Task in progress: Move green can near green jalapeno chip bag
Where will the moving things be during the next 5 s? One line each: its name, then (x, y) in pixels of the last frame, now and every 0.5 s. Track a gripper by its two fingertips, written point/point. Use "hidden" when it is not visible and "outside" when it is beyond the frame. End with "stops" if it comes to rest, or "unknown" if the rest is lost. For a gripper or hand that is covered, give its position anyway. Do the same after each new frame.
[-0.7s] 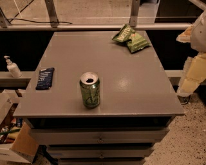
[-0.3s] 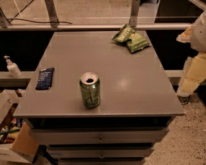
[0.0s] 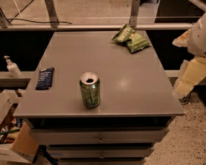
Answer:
green soda can: (90, 90) (90, 90) (90, 90) (90, 90) (90, 90) (90, 90) (89, 92) (97, 86) (116, 74) (132, 62) (133, 60)
robot gripper: (176, 96)/(173, 43) (152, 103)/(151, 55) (132, 105)/(131, 62) (119, 106)/(118, 66) (107, 108)/(107, 70) (95, 110)/(97, 73) (88, 101)/(91, 81) (96, 93)/(100, 75) (114, 80)/(120, 63) (130, 68)/(137, 51) (130, 66)/(138, 50)

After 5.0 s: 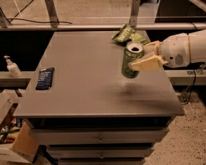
green soda can: (133, 60) (139, 49) (146, 40) (151, 35) (153, 37) (153, 39) (152, 40) (150, 41) (149, 43) stops
robot gripper: (130, 66)/(138, 50) (136, 54)/(144, 39) (143, 44)/(150, 32) (148, 39)/(156, 28) (150, 40)/(157, 31) (150, 41)/(157, 33) (148, 42)/(155, 34) (147, 43)/(154, 35) (146, 44)/(153, 36) (146, 47)/(156, 36) (148, 50)/(164, 34)

